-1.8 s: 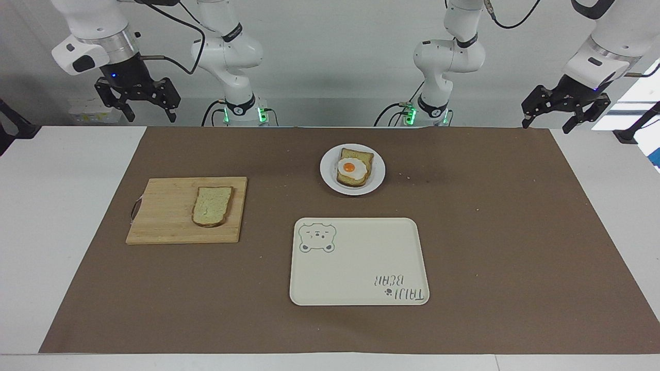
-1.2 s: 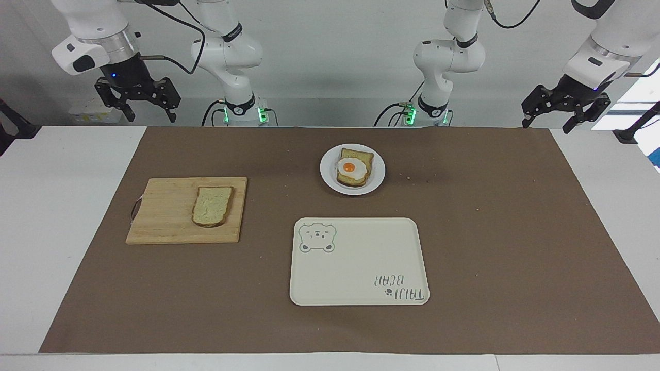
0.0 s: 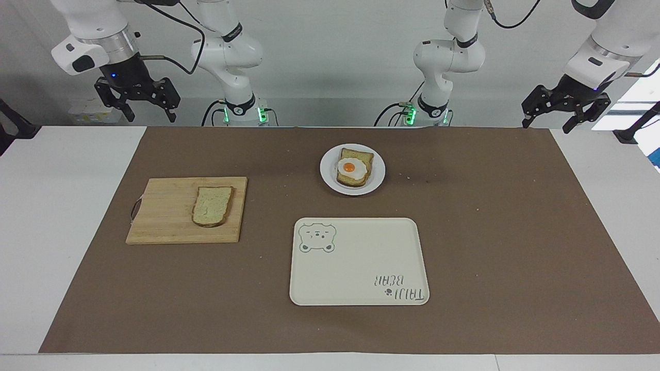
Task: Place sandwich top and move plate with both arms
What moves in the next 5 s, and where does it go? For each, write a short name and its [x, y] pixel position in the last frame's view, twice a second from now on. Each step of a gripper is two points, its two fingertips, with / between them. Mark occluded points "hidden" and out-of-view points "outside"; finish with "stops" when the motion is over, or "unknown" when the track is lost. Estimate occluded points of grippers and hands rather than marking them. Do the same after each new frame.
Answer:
robot's right gripper: [132, 119]/[171, 120] [133, 119]/[172, 120] [132, 120]/[171, 120] [133, 122]/[172, 122] [135, 127]/[174, 128] [152, 165]/[187, 165] [157, 195]/[188, 196] [166, 195]/[195, 195] [172, 200]/[199, 199] [179, 208]/[205, 206] [179, 208]/[205, 205]

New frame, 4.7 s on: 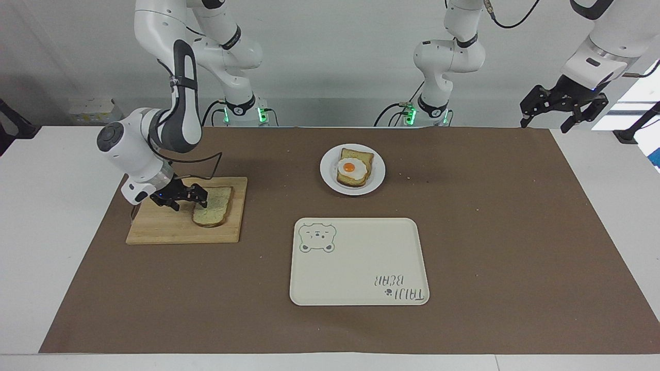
plain bread slice: [212, 206] [212, 206] [212, 206] [211, 206] [210, 208] [214, 193] [231, 183] [287, 176] [330, 170] [347, 167] [357, 167]
robot's right gripper: [178, 209]/[204, 206] [181, 207]/[206, 205] [193, 208]/[203, 207] [196, 208]/[201, 207] [195, 208]/[198, 208] [200, 188]/[202, 187] [232, 182]/[234, 181] [277, 177]/[280, 176] [319, 170]/[321, 170] [333, 164]/[336, 163] [344, 167]/[346, 167]

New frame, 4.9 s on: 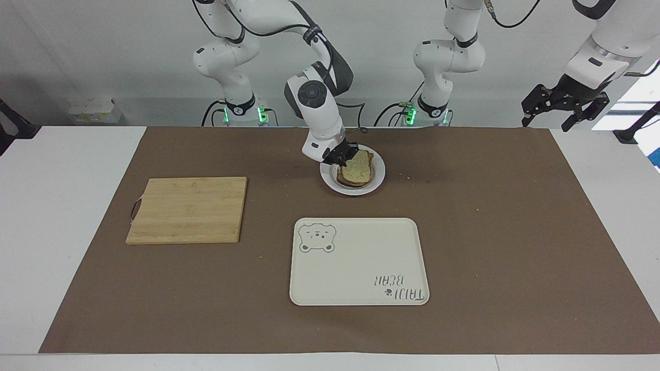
robot's left gripper: [527, 124]/[563, 128] [524, 124]/[561, 128] [514, 122]/[551, 127] [512, 122]/[548, 128] [504, 123]/[538, 131] [477, 135]/[507, 145] [452, 146]/[478, 157] [426, 157]/[446, 171] [412, 161]/[425, 177] [404, 165]/[412, 179] [388, 169]/[395, 182]
robot's right gripper: [342, 166]/[344, 165] [344, 171]/[346, 170] [343, 171]/[346, 170] [335, 172]/[353, 168] [325, 172]/[351, 166] [297, 168]/[326, 162] [266, 165]/[297, 162] [225, 151]/[257, 149] [181, 147]/[215, 147] [167, 128]/[204, 129] [166, 128]/[203, 129]

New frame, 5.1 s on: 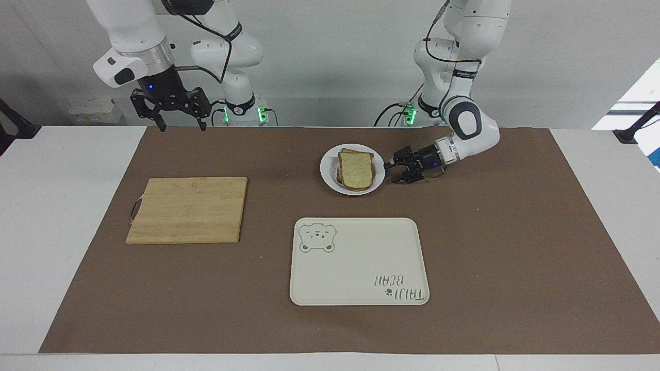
plain bread slice: [357, 170] [357, 170] [357, 170] [355, 170] [351, 168] [351, 174] [364, 189] [381, 222] [374, 241] [359, 248] [358, 249]
white round plate: [353, 169] [353, 169] [353, 169] [351, 169] [347, 167] [347, 173] [359, 188] [375, 221] [370, 239] [355, 246] [354, 246]
toast with fried egg: [355, 168] [355, 168] [355, 168] [353, 167] [349, 165] [350, 171] [361, 186] [378, 218] [372, 237] [357, 244] [357, 244]
robot's left gripper: [385, 169]/[392, 181] [383, 170]/[388, 179] [377, 171]/[381, 177] [378, 174]/[378, 174] [372, 172]/[372, 172] [376, 176]/[376, 177] [388, 189]/[389, 189] [410, 221]/[411, 221] [398, 242]/[398, 242] [387, 247]/[388, 248] [385, 248]/[386, 249]
robot's right gripper: [165, 129]/[203, 129] [164, 130]/[202, 128] [151, 125]/[190, 124] stops

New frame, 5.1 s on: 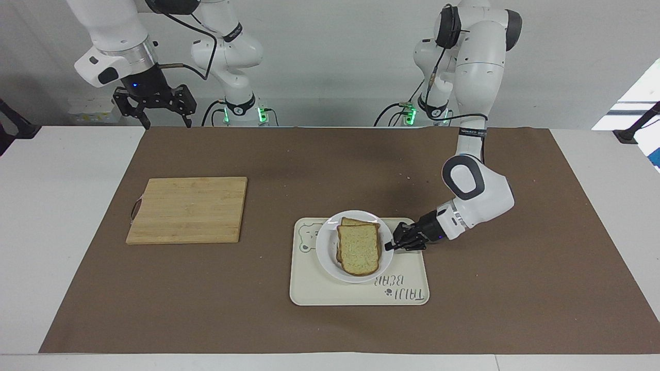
robot's left gripper: [386, 249]/[387, 249] [396, 247]/[403, 252] [415, 230]/[434, 240] [466, 191]/[499, 204] [536, 135]/[575, 144] [555, 107]/[596, 113] [552, 108]/[591, 112] stops

